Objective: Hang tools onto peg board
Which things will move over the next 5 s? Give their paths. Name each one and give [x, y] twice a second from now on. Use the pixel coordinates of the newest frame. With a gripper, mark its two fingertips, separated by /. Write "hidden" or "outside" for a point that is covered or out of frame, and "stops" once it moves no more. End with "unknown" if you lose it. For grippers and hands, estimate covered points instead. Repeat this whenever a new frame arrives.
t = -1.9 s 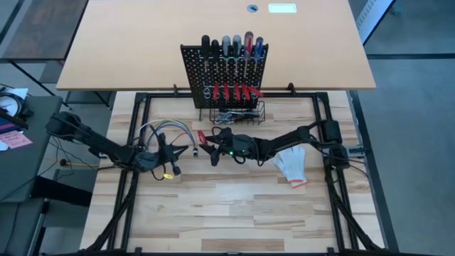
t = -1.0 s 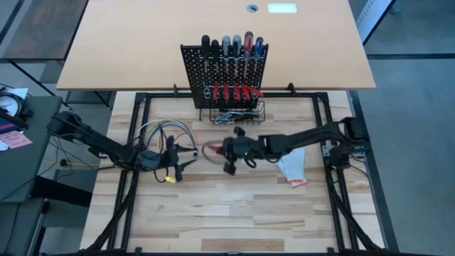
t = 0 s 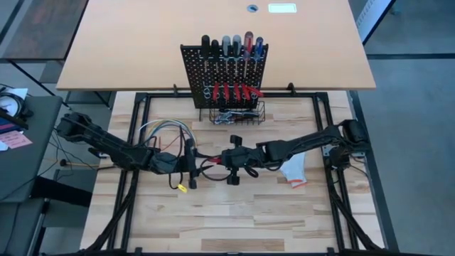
red-handled scissors: [217, 160] [217, 160] [216, 159] [214, 160] [211, 153] [208, 116] [205, 86] [207, 84] [207, 85] [206, 91] [206, 92]
left gripper: [214, 157]/[215, 165] [215, 158]/[215, 162] [214, 157]/[215, 163] [213, 158]/[214, 162] [212, 151]/[212, 154] [207, 115]/[208, 117] [204, 86]/[206, 88] [205, 84]/[207, 86] [205, 86]/[207, 88] [198, 90]/[204, 95] [183, 102]/[186, 108]
right gripper: [214, 161]/[214, 159] [214, 161]/[214, 159] [215, 160]/[216, 157] [223, 160]/[224, 154] [229, 163]/[232, 153] [235, 176]/[238, 167] [240, 186]/[244, 177] [240, 186]/[244, 177] [241, 187]/[244, 178] [246, 185]/[249, 176] [269, 177]/[271, 168]

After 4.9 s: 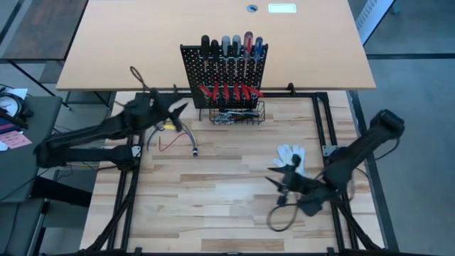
left gripper: [185, 97]/[188, 102] [173, 123]/[174, 131] [174, 125]/[175, 133] [175, 128]/[176, 135] [176, 129]/[176, 136] [176, 129]/[176, 136] [176, 132]/[177, 139] [178, 137]/[178, 144] [179, 142]/[179, 149] stops
right gripper: [264, 176]/[267, 168] [287, 178]/[287, 170] [289, 172]/[288, 166] [291, 167]/[289, 162] [296, 164]/[295, 162] [293, 163]/[293, 161] [289, 159]/[289, 157] [287, 154]/[287, 153] [286, 150]/[286, 149] [286, 160]/[286, 159] [286, 160]/[286, 159]

